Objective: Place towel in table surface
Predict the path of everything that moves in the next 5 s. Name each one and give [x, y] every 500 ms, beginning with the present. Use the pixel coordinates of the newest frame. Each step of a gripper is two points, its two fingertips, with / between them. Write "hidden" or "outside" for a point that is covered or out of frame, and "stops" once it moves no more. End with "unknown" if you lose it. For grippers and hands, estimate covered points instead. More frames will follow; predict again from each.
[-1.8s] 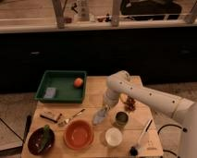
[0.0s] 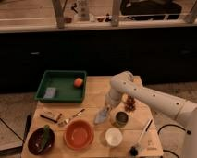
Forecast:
robot gripper: [106, 112]/[108, 113] [104, 112]/[106, 113] [97, 108]/[111, 114] [93, 104]/[112, 113] stops

